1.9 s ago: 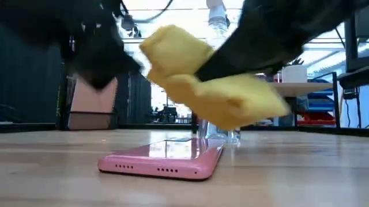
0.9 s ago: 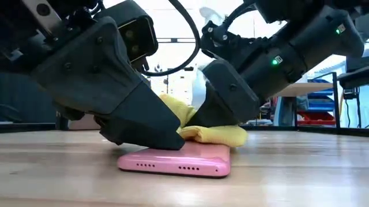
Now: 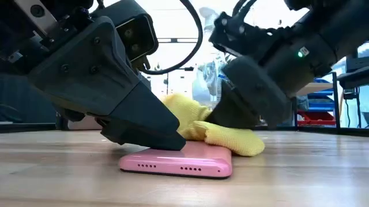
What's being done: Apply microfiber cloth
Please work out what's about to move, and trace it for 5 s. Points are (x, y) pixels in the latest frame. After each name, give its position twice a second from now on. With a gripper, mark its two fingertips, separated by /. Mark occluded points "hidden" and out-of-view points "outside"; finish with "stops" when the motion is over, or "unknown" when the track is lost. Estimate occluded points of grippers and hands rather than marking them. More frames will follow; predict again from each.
pink smartphone: (182, 158) (182, 158) (183, 158) (183, 158) (179, 157) (179, 157) (179, 157) (173, 156) (168, 140) (163, 122) (146, 130)
yellow microfiber cloth: (205, 126) (218, 129) (237, 120) (293, 107) (358, 115) (366, 132) stops
left gripper: (184, 146)/(178, 126) (185, 146)/(179, 126) (186, 146)/(180, 126) (182, 127)/(176, 104) (170, 108)/(167, 81) (159, 126)/(160, 104) (156, 139)/(170, 117) (155, 145)/(173, 126) (160, 133)/(185, 108) (166, 121)/(198, 91) (158, 128)/(179, 116)
right gripper: (203, 122)/(206, 120) (203, 127)/(206, 124) (217, 117)/(221, 114) (287, 99)/(291, 95) (360, 101)/(364, 97) outside (271, 141)/(261, 128) (241, 150)/(241, 136) (216, 156)/(222, 138) (209, 155)/(215, 134) (221, 134)/(228, 118)

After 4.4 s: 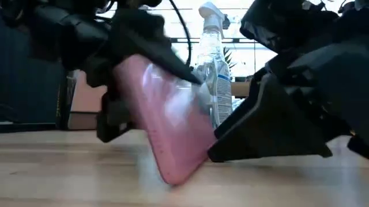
pink smartphone: (166, 118) (149, 137) (133, 105) (137, 112) (131, 122) (127, 146) (126, 146) (123, 146) (123, 146) (124, 146) (119, 150)
left gripper: (167, 118)/(201, 83) (161, 136)/(185, 122) (144, 98)/(157, 91) (137, 109)/(145, 113) (143, 118)/(136, 130) (143, 105)/(122, 103) (114, 129)/(96, 137) (103, 137)/(83, 137) (110, 132)/(88, 123) (86, 144)/(68, 145) (94, 134)/(76, 132)
right gripper: (209, 155)/(215, 135) (207, 152)/(214, 132) (278, 62)/(283, 62) (306, 88)/(314, 85) (337, 85)/(313, 93) (337, 85)/(314, 94) (270, 133)/(264, 132) (195, 151)/(198, 146) (191, 147)/(194, 143) (191, 147)/(194, 143) (191, 133)/(194, 130)

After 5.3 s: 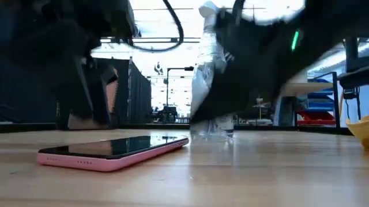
pink smartphone: (114, 152) (114, 152) (126, 155) (141, 155) (141, 155) (141, 155) (144, 154) (151, 153) (156, 154) (159, 157) (176, 163)
yellow microfiber cloth: (366, 132) (366, 132) (366, 132) (366, 132) (340, 126) (246, 102) (189, 96) (173, 110) (158, 111) (145, 96) (153, 118)
left gripper: (105, 124)/(86, 118) (86, 143)/(64, 144) (98, 134)/(81, 138) (133, 94)/(127, 96) (159, 123)/(155, 128) (158, 128)/(154, 132) stops
right gripper: (190, 122)/(194, 118) (194, 132)/(194, 128) (210, 126)/(208, 123) (284, 70)/(281, 67) outside outside (179, 83)/(183, 79) (161, 109)/(165, 105) (148, 114)/(152, 110) (141, 95)/(145, 91) (142, 129)/(146, 125)

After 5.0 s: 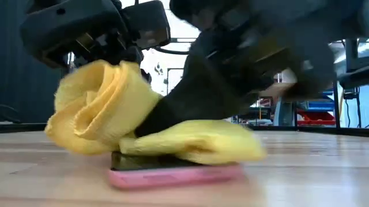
pink smartphone: (171, 163) (235, 172) (235, 172) (235, 172) (237, 171) (243, 169) (248, 168) stops
yellow microfiber cloth: (147, 121) (242, 81) (283, 99) (323, 117) (348, 128) stops
left gripper: (158, 131)/(153, 135) (163, 120)/(157, 122) (142, 128)/(131, 129) (121, 136)/(104, 136) (106, 125)/(89, 127) (103, 84)/(92, 94) (99, 43)/(95, 62) (90, 46)/(93, 65) (80, 63)/(95, 56) (77, 67)/(94, 50) (83, 57)/(98, 35)
right gripper: (135, 133)/(140, 129) (236, 72)/(238, 67) (268, 90)/(260, 86) (299, 108)/(283, 106) (319, 110)/(298, 107) (321, 88)/(302, 81) (323, 66)/(305, 55) (323, 69)/(303, 55) (311, 68)/(303, 32) (302, 71)/(296, 36) (301, 71)/(295, 36)

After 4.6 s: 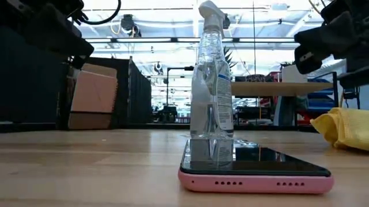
left gripper: (77, 67)/(93, 49) (85, 55)/(100, 32) (79, 59)/(89, 30) (70, 67)/(74, 32) (71, 67)/(76, 33) (71, 68)/(79, 35) stops
right gripper: (301, 71)/(295, 38) (301, 70)/(296, 36) (301, 67)/(297, 30) (301, 63)/(299, 22) (305, 66)/(297, 30) (309, 69)/(295, 38) (313, 71)/(293, 44) (313, 71)/(293, 44) (312, 70)/(295, 43) (311, 67)/(303, 37) (310, 68)/(305, 38)

